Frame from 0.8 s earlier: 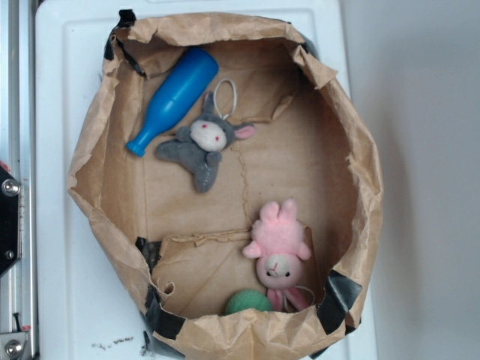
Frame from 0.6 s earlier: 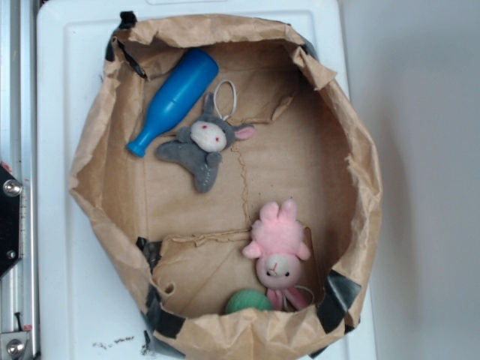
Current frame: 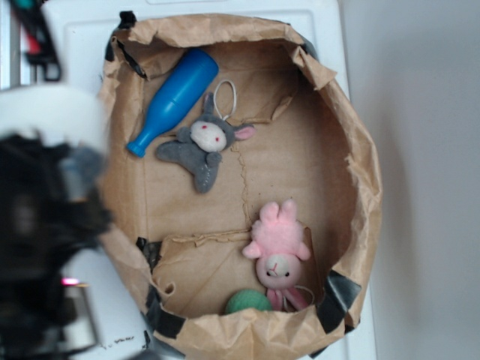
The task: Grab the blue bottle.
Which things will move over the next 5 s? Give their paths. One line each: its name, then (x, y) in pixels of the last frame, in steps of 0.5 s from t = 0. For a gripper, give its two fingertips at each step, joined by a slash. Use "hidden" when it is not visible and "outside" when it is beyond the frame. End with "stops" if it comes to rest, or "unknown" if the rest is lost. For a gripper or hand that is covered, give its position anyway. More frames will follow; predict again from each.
blue plastic bottle: (175, 98) (175, 98) (175, 98) (175, 98) (175, 98) (175, 98) (175, 98) (175, 98) (175, 98) (182, 109) (193, 121)
gray plush donkey: (202, 146) (202, 146) (202, 146) (202, 146) (202, 146) (202, 146) (202, 146) (202, 146) (202, 146) (202, 155) (196, 173)
black robot gripper: outside (210, 209)/(183, 152) (203, 176)/(175, 119) (199, 160)/(171, 103) (216, 177)/(190, 122) (237, 200)/(214, 147) (232, 187)/(208, 134) (220, 166)/(195, 112) (208, 145)/(182, 90) (219, 148)/(193, 95) (224, 149)/(199, 97)

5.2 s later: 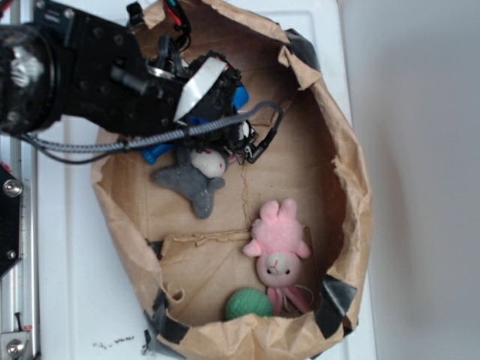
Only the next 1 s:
blue plastic bottle: (197, 124) (183, 123) (139, 118)
gray plush donkey: (198, 173) (197, 172) (180, 159)
black robot gripper: (224, 149)/(204, 103) (216, 148)/(197, 104) (192, 150)/(172, 102)

